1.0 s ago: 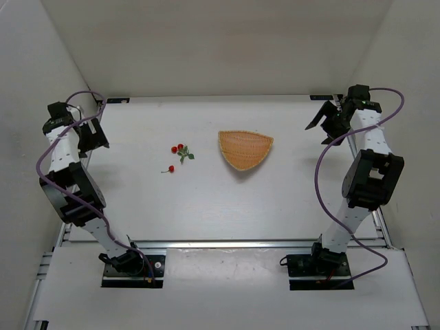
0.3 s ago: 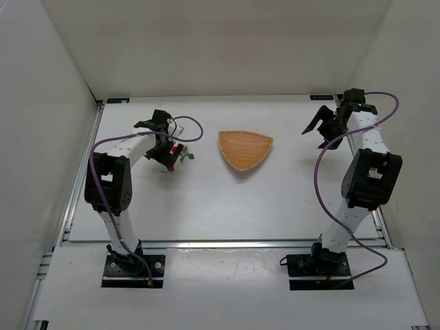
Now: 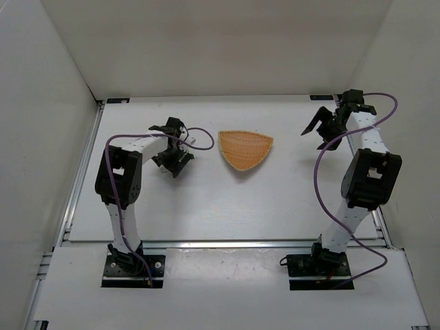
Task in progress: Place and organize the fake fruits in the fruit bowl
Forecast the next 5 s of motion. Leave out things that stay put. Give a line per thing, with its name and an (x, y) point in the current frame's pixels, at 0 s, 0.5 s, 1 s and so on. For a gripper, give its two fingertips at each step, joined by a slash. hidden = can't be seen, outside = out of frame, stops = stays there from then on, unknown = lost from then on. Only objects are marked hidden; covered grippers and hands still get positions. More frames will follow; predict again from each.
single red cherry with stem: hidden (170, 169) (179, 155) hidden (246, 148) hidden hidden hidden hidden hidden (246, 148)
pair of red cherries with green leaves: (182, 152) (182, 152) (182, 152) (182, 152) (182, 152) (182, 152) (181, 154) (180, 156) (182, 162) (183, 164) hidden
robot's left gripper: (161, 166)/(176, 176) (171, 167)/(175, 171) (181, 153)/(186, 157) (240, 140)/(246, 150) (211, 118)/(228, 132) (97, 139)/(123, 143) (99, 159)/(124, 160) (91, 163)/(117, 162) (90, 164)/(116, 163) (95, 164)/(120, 162) (96, 165)/(121, 164)
robot's right gripper: (303, 134)/(318, 147) (303, 134)/(318, 147) (303, 134)/(317, 147) (301, 136)/(315, 148) (278, 128)/(297, 134) (194, 151)/(212, 147) (188, 157)/(204, 155) (184, 155)/(186, 156) (189, 165)/(189, 165) (193, 142)/(198, 143) (180, 175)/(195, 170)

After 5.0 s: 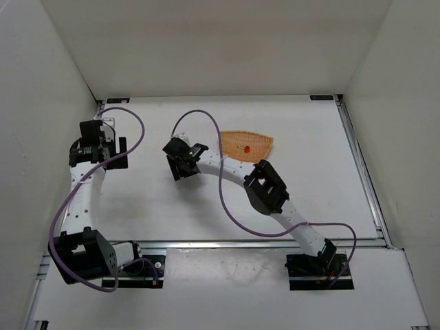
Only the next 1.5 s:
pair of red cherries with green leaves: hidden (180, 166) (202, 151) (228, 134)
robot's right gripper: (180, 175)/(195, 170) (185, 168)/(185, 168) (180, 157)/(180, 157) (227, 133)/(227, 133)

